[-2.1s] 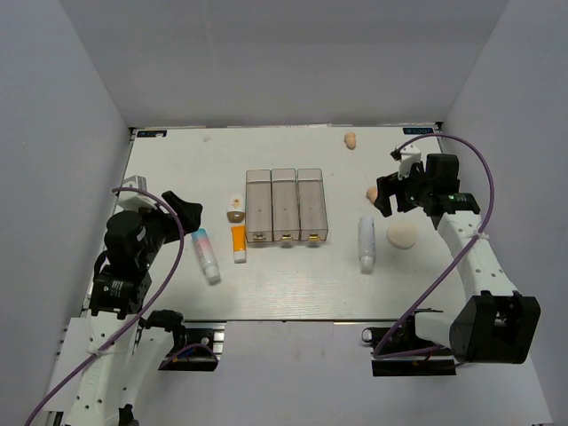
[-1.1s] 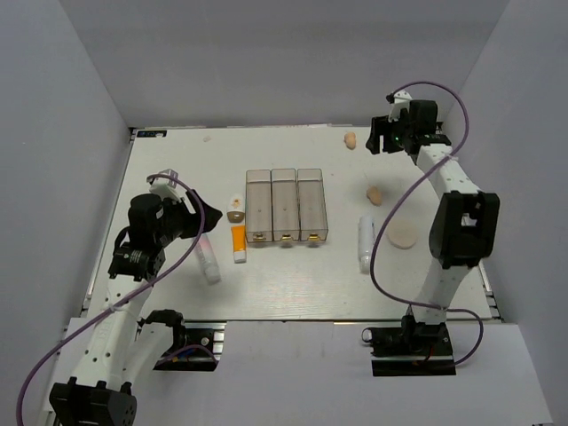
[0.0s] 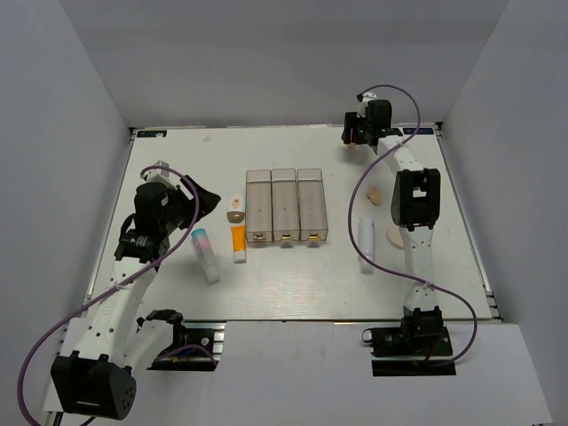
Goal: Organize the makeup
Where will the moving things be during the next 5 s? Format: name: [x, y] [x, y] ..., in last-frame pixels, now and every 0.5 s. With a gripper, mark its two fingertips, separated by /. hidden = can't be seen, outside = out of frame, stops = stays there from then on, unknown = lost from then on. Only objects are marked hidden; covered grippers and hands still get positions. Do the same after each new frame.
beige makeup sponge: [351, 140] hidden [340, 144] [320, 150] [313, 195] [312, 214] stops
beige makeup sponge: [374, 195] [374, 195] [374, 195] [374, 195] [374, 195] [374, 195] [374, 195] [372, 194] [365, 191] [324, 179] [309, 197]
robot's left gripper: [201, 208]/[218, 197] [200, 207]/[217, 196] [203, 212]/[219, 201] [208, 225]/[224, 213] [210, 228]/[226, 217] [211, 232]/[227, 222] [213, 235]/[229, 225] stops
robot's right gripper: [344, 137]/[358, 136] [346, 142]/[356, 141] [346, 147]/[347, 147] [322, 147]/[323, 146] [311, 198]/[316, 189] [318, 185]/[322, 180] [356, 185]/[371, 176] [369, 197]/[381, 189] [362, 194]/[364, 193] [322, 181]/[325, 178] [306, 190]/[315, 181]

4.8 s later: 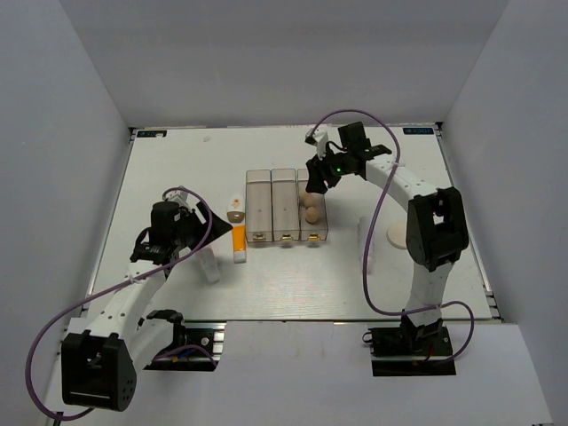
round cream powder puff: [402, 234] [402, 234] [402, 234] [402, 234] [402, 234] [402, 234] [401, 230] [382, 190] [327, 180] [314, 184] [315, 184]
robot's left gripper: [215, 236]/[231, 226] [217, 237]/[229, 230] [216, 232]/[228, 224] [213, 222]/[228, 214] [215, 227]/[230, 219] [216, 230]/[231, 222] [215, 231]/[229, 223] [214, 231]/[229, 223] [213, 233]/[228, 225] stops
robot's right gripper: [306, 190]/[314, 181] [311, 184]/[311, 183] [319, 184]/[325, 179] [379, 195]/[392, 192] [406, 218]/[419, 217] [407, 231]/[419, 231] [409, 233]/[409, 233] [382, 186]/[382, 186] [332, 176]/[332, 176] [316, 181]/[316, 181] [321, 179]/[321, 179]

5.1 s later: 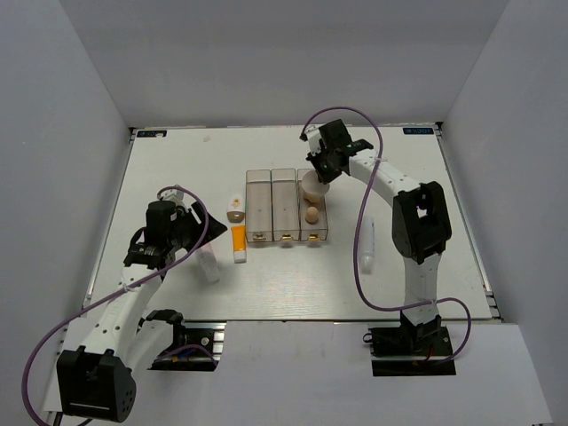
pink and teal spray bottle: [206, 256] [206, 256] [206, 256] [206, 256] [206, 256] [206, 256] [206, 256] [205, 256] [211, 253] [229, 223] [248, 189]
robot's left gripper: [210, 235]/[225, 227] [210, 236]/[225, 227] [210, 236]/[225, 227] [210, 236]/[225, 228] [207, 242]/[223, 232] [198, 247]/[203, 244] [185, 245]/[205, 235] [193, 250]/[206, 244] [199, 243]/[212, 238] [215, 207]/[226, 203] [238, 181]/[248, 176]
robot's right gripper: [321, 179]/[321, 179] [317, 179]/[317, 179] [311, 183]/[319, 177] [304, 182]/[316, 173] [309, 180]/[322, 171] [321, 182]/[321, 182] [320, 185]/[327, 181] [320, 184]/[329, 180] [322, 183]/[330, 179] [324, 182]/[332, 178] [329, 186]/[337, 181]

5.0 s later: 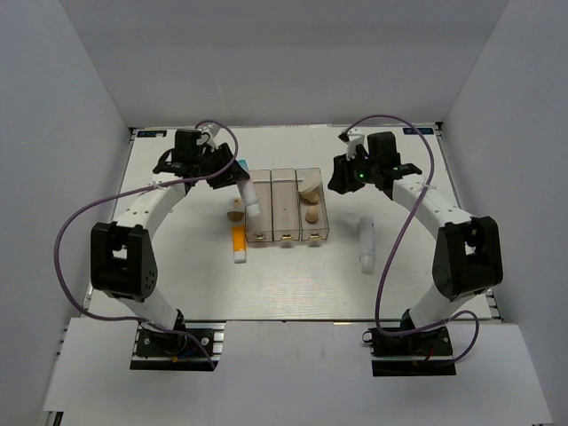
pink and teal spray bottle: [248, 188] [260, 201] [263, 209] stops
white spray bottle: [367, 244] [367, 244] [367, 244] [367, 244] [366, 244] [366, 240] [366, 237] [319, 195] [278, 190] [261, 193] [258, 198]
robot's left gripper: [238, 181]/[248, 176] [252, 193]/[263, 190] [252, 194]/[267, 189] [251, 188]/[268, 183] [233, 199]/[251, 194] [224, 231]/[241, 223] [222, 234]/[240, 226] [221, 244]/[238, 236] [217, 249]/[235, 240] [218, 251]/[235, 242] [221, 247]/[239, 238]
robot's right gripper: [329, 186]/[337, 181] [339, 189]/[352, 184] [354, 209]/[372, 204] [359, 222]/[377, 217] [361, 239]/[375, 236] [356, 240]/[371, 237] [359, 238]/[368, 235] [315, 181]/[322, 175] [266, 189]/[275, 190] [251, 193]/[261, 194] [251, 190]/[264, 192]

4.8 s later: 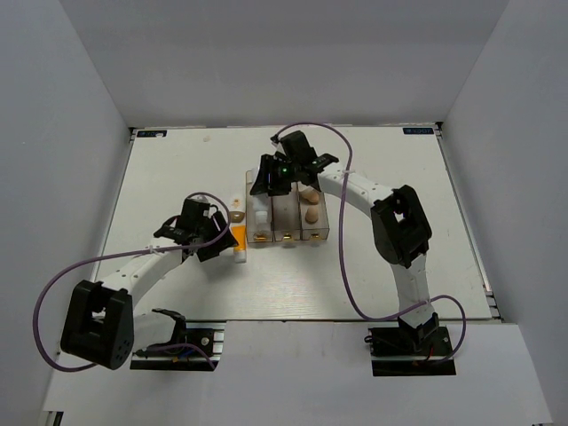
white spray bottle: [260, 195] [255, 202] stops
orange tube with white cap: [239, 243] [239, 243] [239, 243] [237, 244] [240, 225] [259, 198] [283, 200] [288, 207] stops
robot's left gripper: [219, 252]/[236, 243] [223, 247]/[240, 238] [231, 248]/[246, 242] [232, 250]/[245, 247] [224, 244]/[233, 241] [263, 197]/[272, 195] [276, 197]/[291, 194] [261, 188]/[263, 187] [219, 205]/[237, 197] [221, 216]/[239, 209] [224, 216]/[242, 209]
robot's right gripper: [252, 193]/[262, 194] [250, 188]/[264, 190] [268, 181]/[281, 182] [278, 180]/[290, 183] [289, 172]/[301, 174] [308, 170]/[321, 170] [318, 169]/[331, 170] [322, 168]/[335, 169] [325, 172]/[338, 173] stops

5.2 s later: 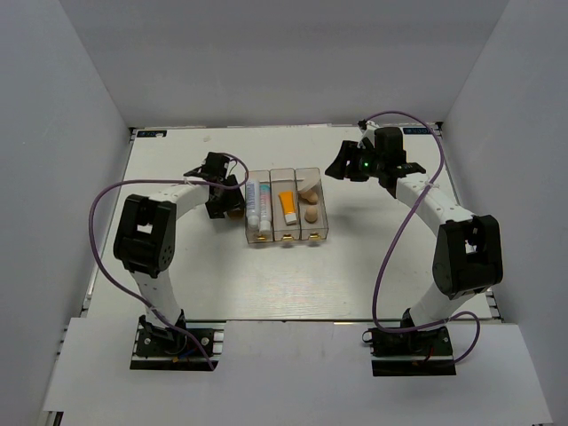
small white bottle with gold cap: [233, 206] [231, 205] [229, 202] [230, 203] [227, 203] [226, 204] [258, 190] [288, 190] stops
robot's left gripper: [224, 215]/[242, 209] [221, 215]/[239, 209] [219, 212]/[239, 206] [219, 210]/[239, 204] [218, 211]/[236, 207] [213, 218]/[232, 214] [253, 188]/[269, 183] [284, 197]/[300, 193] [281, 189]/[300, 185] [272, 180]/[292, 176] [237, 188]/[261, 182]
robot's right gripper: [326, 171]/[340, 173] [326, 171]/[340, 173] [326, 171]/[340, 173] [326, 171]/[340, 173] [327, 171]/[340, 172] [327, 171]/[341, 172] [327, 173]/[341, 174] [332, 174]/[345, 175] [334, 173]/[348, 174] [333, 175]/[353, 175] [342, 169]/[365, 165]

